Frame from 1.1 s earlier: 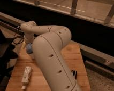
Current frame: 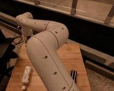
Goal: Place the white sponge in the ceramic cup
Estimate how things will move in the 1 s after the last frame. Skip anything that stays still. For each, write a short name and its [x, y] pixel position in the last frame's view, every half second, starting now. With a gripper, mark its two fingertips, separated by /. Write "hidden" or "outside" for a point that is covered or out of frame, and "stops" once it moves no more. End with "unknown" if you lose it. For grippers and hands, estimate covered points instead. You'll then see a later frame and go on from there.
robot's right gripper: [24, 42]/[33, 38] [23, 41]/[32, 37] [30, 38]/[40, 35]

